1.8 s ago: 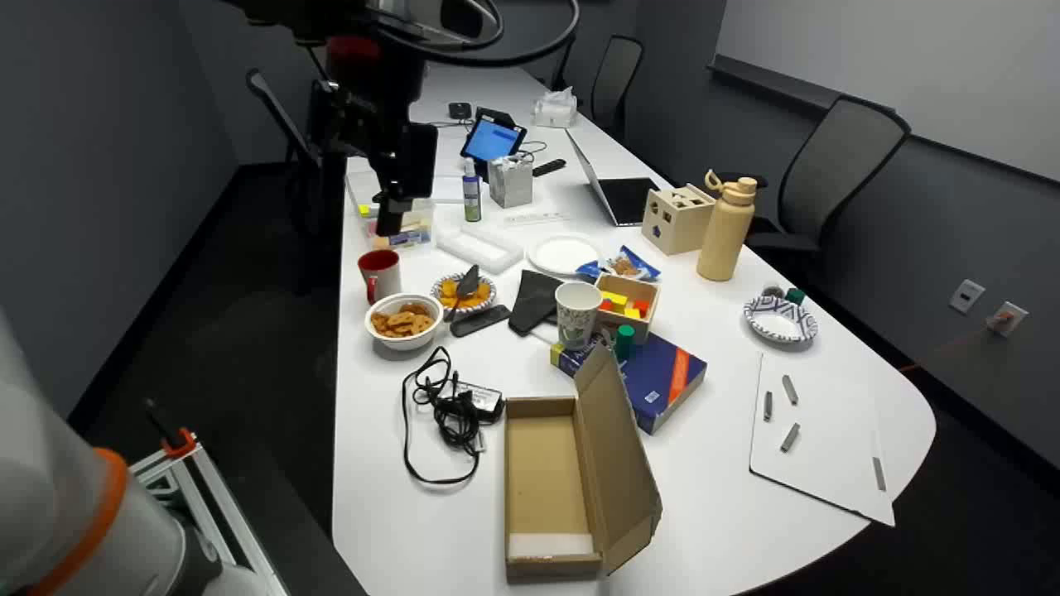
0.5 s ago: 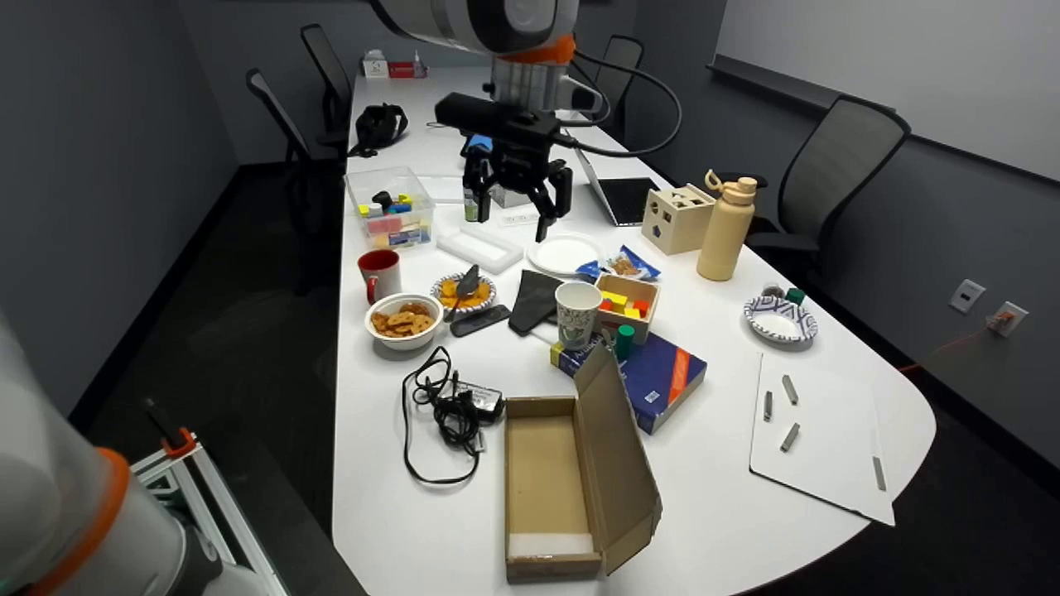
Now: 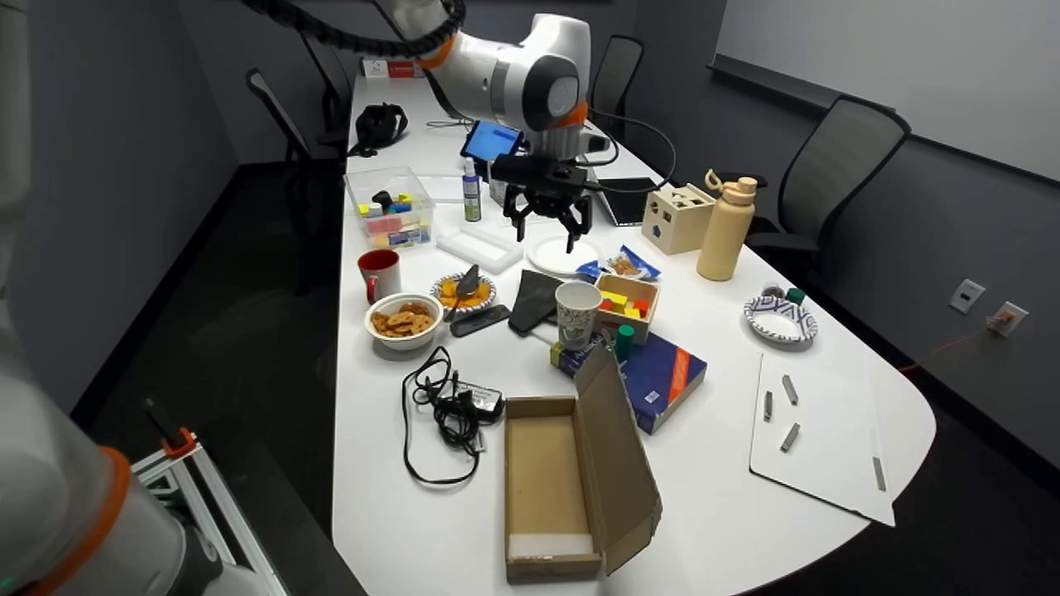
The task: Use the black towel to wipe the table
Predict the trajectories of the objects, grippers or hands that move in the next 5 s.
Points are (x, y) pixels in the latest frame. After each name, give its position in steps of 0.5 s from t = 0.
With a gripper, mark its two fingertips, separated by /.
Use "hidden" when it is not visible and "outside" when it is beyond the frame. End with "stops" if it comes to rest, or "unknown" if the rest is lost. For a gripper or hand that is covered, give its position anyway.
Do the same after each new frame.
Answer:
black towel: (535, 301) (535, 301) (535, 301) (535, 301) (537, 301) (540, 300) (545, 288) (534, 279) (516, 287) (502, 307) (489, 326)
gripper: (569, 252)/(524, 242) (572, 270)/(532, 262) (564, 293)/(526, 285) (562, 310)/(526, 301) (560, 312)/(532, 306) (548, 307)/(540, 306) (551, 299)/(547, 298) (538, 278)/(533, 277) (505, 302)/(500, 300) (494, 329)/(490, 327) (490, 331)/(485, 329)

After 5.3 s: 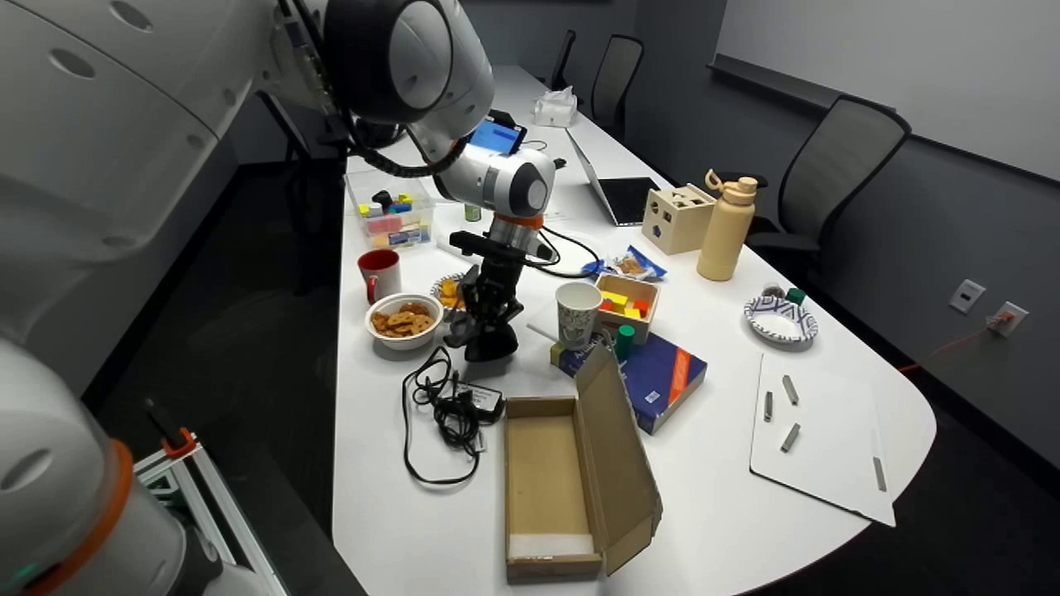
black towel: (484, 334) (488, 347) (500, 364) (490, 360) (480, 355) (470, 351) (463, 356) (461, 360) (480, 362) (498, 364) (489, 353)
gripper: (483, 342)/(478, 341) (487, 350)/(483, 349) (501, 369)/(497, 368) (518, 360)/(515, 359) (507, 348)/(503, 347) (465, 360)/(461, 358) (447, 366)/(444, 364) (448, 368)/(446, 366) (463, 374)/(462, 372) (490, 374)/(489, 372) (499, 360)/(497, 358)

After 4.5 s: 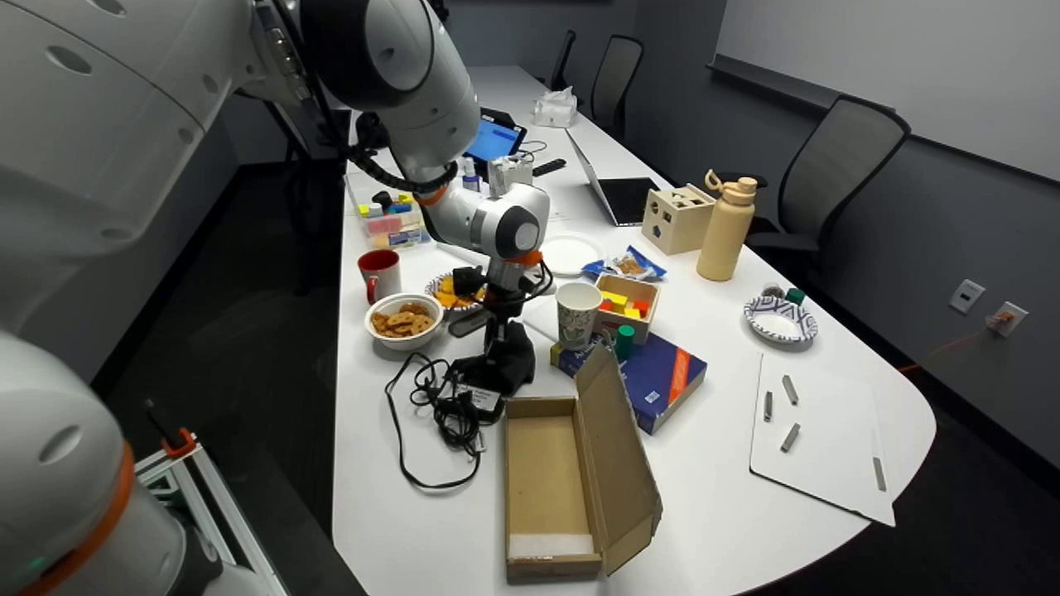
black towel: (499, 364) (489, 353) (480, 343) (437, 357) (446, 360) (472, 364) (490, 351) (498, 328) (504, 306) (514, 315) (517, 316)
gripper: (488, 374)/(488, 372) (499, 362)/(497, 359) (477, 349)/(474, 347) (430, 364)/(427, 361) (433, 372)/(431, 370) (461, 377)/(460, 375) (491, 361)/(489, 359) (492, 327)/(489, 325) (503, 307)/(500, 306) (527, 299)/(513, 294) (531, 297)/(500, 288)

